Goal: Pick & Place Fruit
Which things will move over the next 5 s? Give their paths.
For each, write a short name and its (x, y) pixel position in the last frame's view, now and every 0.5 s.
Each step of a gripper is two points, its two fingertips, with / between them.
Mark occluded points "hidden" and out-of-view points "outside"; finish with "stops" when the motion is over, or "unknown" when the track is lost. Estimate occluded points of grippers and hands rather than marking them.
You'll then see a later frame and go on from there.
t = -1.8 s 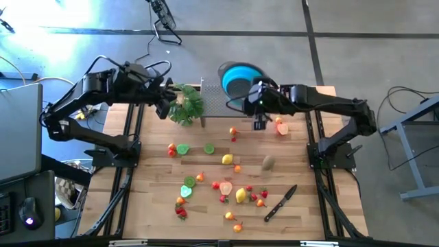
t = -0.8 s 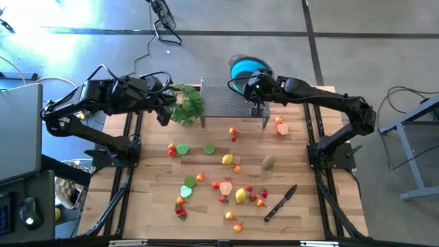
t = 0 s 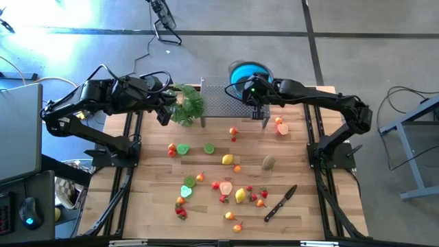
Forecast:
robot's left gripper: (175, 98)/(176, 99) (175, 98)/(176, 99) (175, 97)/(176, 99) (175, 97)/(176, 98) (175, 97)/(176, 99) (175, 97)/(176, 99) (175, 97)/(176, 99) (180, 107)/(181, 108) (192, 123)/(193, 125) stops
robot's right gripper: (249, 97)/(249, 97) (247, 103)/(248, 96) (246, 104)/(247, 96) (244, 103)/(245, 94) (243, 103)/(244, 93) (243, 107)/(243, 95) (247, 113)/(250, 100) (261, 134)/(265, 121) (268, 143)/(273, 133) (270, 142)/(279, 139) (272, 145)/(283, 143)

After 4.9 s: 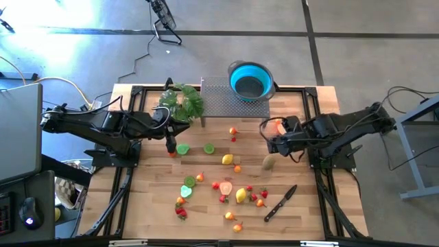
robot's left gripper: (189, 124)/(190, 126) (191, 127)/(192, 128) (182, 127)/(182, 129) (173, 131)/(173, 132) stops
robot's right gripper: (273, 143)/(284, 142) (272, 147)/(283, 145) (271, 139)/(282, 138) (264, 143)/(279, 144) (262, 153)/(277, 153) (262, 160)/(276, 162) (262, 162)/(276, 164) (264, 161)/(275, 163) (265, 162)/(275, 163) (264, 162)/(274, 163) (257, 160)/(267, 161)

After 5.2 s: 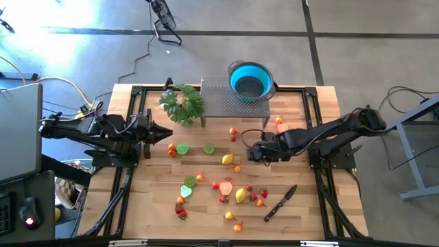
brown kiwi: hidden (247, 137) (242, 114) (243, 100) (245, 88) (245, 76) (240, 65) (247, 71) (252, 75) stops
robot's left gripper: (173, 132)/(173, 134) (173, 132)/(173, 134) (173, 131)/(173, 132) (173, 131)/(173, 132) (173, 130)/(173, 132) (172, 126)/(173, 127) (171, 121)/(172, 123) (169, 115)/(170, 117) stops
robot's right gripper: (252, 157)/(261, 158) (241, 138)/(247, 139) (237, 112)/(239, 111) (237, 102)/(239, 102) (240, 93)/(241, 92) (235, 75)/(239, 73) (234, 67)/(242, 65) (238, 80)/(246, 78) (248, 81)/(256, 77) (251, 84)/(257, 78) (250, 87)/(256, 79)

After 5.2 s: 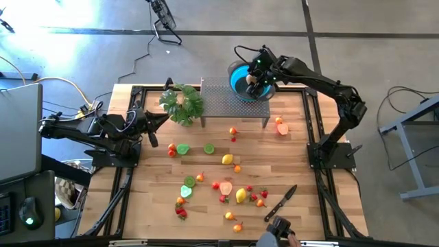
robot's left gripper: (169, 115)/(170, 117) (169, 115)/(170, 117) (169, 115)/(170, 117) (170, 117)/(170, 118) (171, 119)/(171, 121) (172, 123)/(172, 124) stops
robot's right gripper: (250, 87)/(256, 79) (249, 87)/(256, 78) (246, 80)/(250, 74) (234, 81)/(236, 78) (224, 97)/(225, 93) (222, 107)/(222, 104) (221, 108)/(222, 105) (220, 108)/(221, 105) (233, 120)/(233, 119) (245, 120)/(245, 120) (246, 134)/(246, 134)

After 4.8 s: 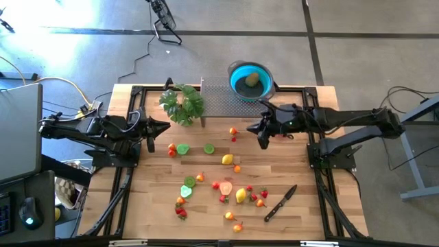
robot's left gripper: (171, 124)/(171, 126) (171, 126)/(172, 127) (176, 129)/(176, 129) (180, 135)/(180, 135) (187, 137)/(187, 137) (187, 134)/(187, 134) (183, 131)/(183, 131) (182, 129)/(182, 129) (182, 129)/(182, 129) (182, 129)/(182, 129) (185, 136)/(185, 136)
robot's right gripper: (247, 130)/(247, 130) (244, 133)/(244, 133) (243, 132)/(243, 132) (249, 128)/(249, 128) (251, 126)/(251, 126) (251, 129)/(251, 129) (260, 129)/(260, 129) (276, 136)/(276, 136) (279, 133)/(279, 133) (256, 141)/(256, 141) (252, 147)/(252, 147)

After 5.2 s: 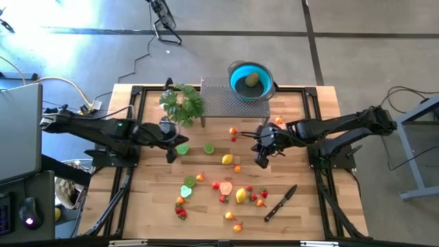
yellow lemon: (228, 159) (228, 159) (228, 159) (228, 159) (228, 159) (232, 159) (236, 161) (236, 166) (237, 171) stops
robot's left gripper: (189, 141)/(189, 141) (205, 149)/(205, 149) (207, 163)/(207, 163) (213, 163)/(213, 163) (220, 159)/(220, 159) (225, 159)/(225, 159) (235, 161)/(235, 161) (235, 162)/(235, 162) (235, 165)/(235, 165) (239, 163)/(239, 163) (239, 166)/(239, 166)
robot's right gripper: (252, 149)/(252, 149) (248, 153)/(248, 153) (240, 148)/(240, 148) (246, 155)/(246, 155) (255, 159)/(255, 159) (258, 156)/(258, 156) (258, 156)/(258, 156) (261, 159)/(261, 159) (265, 164)/(265, 164) (263, 163)/(263, 163) (262, 160)/(262, 160)

